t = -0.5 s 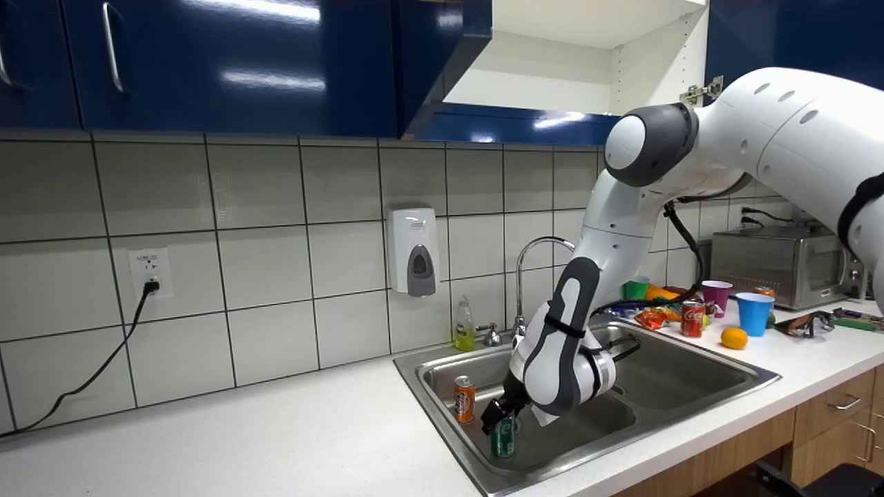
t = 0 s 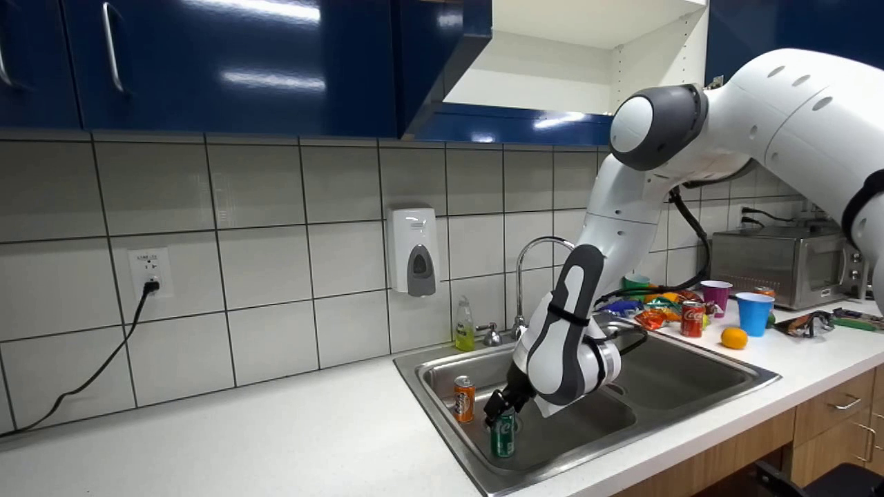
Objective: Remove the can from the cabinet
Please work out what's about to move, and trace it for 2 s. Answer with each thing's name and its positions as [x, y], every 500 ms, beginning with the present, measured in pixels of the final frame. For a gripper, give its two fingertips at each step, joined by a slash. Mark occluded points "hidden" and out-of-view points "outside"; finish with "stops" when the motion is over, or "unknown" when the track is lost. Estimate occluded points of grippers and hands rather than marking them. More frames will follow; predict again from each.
gripper: [513, 409]/[490, 424] [519, 401]/[495, 415] [534, 414]/[509, 429] [547, 416]/[521, 431] [550, 414]/[522, 429]

